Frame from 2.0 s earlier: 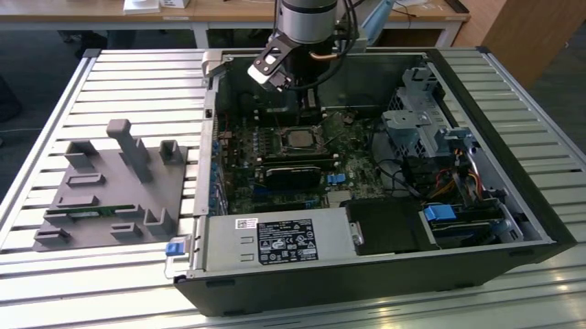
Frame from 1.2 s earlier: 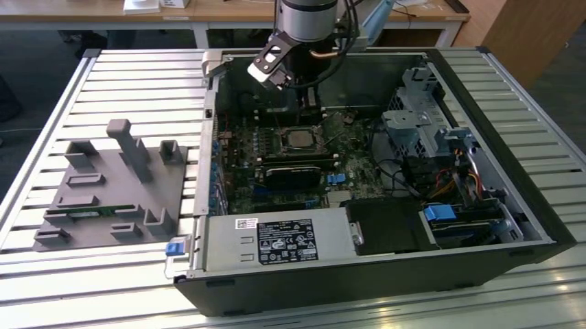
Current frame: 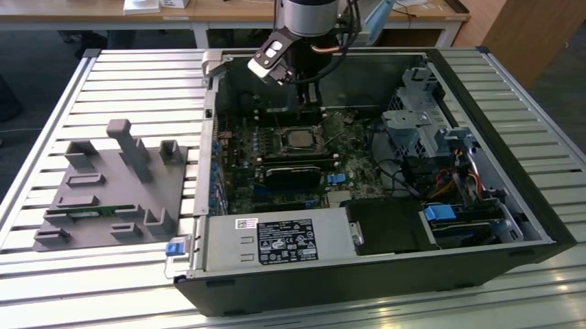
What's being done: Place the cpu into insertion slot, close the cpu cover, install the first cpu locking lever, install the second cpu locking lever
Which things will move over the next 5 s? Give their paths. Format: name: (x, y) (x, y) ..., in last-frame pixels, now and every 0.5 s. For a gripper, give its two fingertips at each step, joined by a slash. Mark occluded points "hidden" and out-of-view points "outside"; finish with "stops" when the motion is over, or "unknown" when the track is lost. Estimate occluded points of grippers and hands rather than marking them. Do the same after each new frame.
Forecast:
gripper: (304, 124)/(304, 124) (304, 122)/(304, 122) (304, 121)/(304, 121) (305, 120)/(304, 120) (306, 118)/(306, 118) (314, 118)/(313, 118) (319, 117)/(319, 117) (320, 118)/(320, 118) (323, 119)/(323, 119) (330, 119)/(330, 119) (338, 120)/(338, 119)

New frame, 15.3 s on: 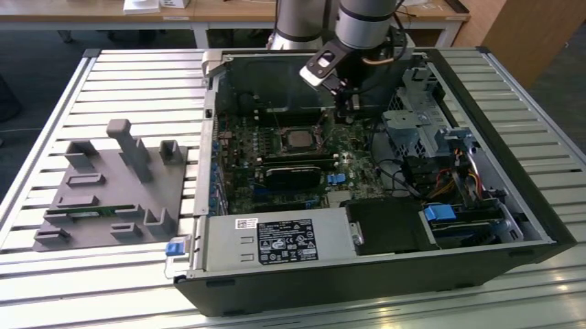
metal CPU locking lever: (328, 135) (327, 135) (326, 134) (325, 134) (324, 133) (322, 133) (321, 133) (318, 133) stops
gripper: (337, 127)/(337, 127) (336, 127)/(336, 127) (334, 127)/(334, 127) (332, 127)/(332, 127) (331, 127)/(331, 127) (329, 127)/(329, 127) (326, 128)/(326, 127) (324, 128)/(324, 128) (321, 128)/(321, 128) (319, 129)/(319, 128) (315, 129)/(315, 129)

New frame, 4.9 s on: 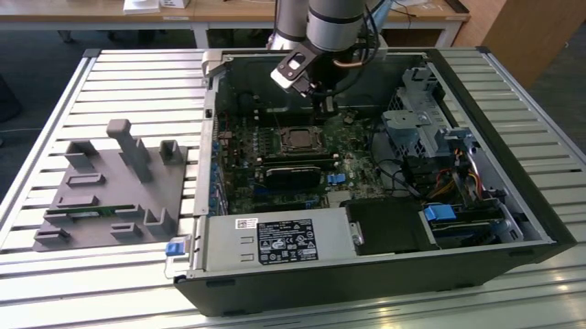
gripper: (316, 129)/(316, 129) (310, 129)/(310, 129) (305, 130)/(305, 130) (302, 130)/(302, 130) stops

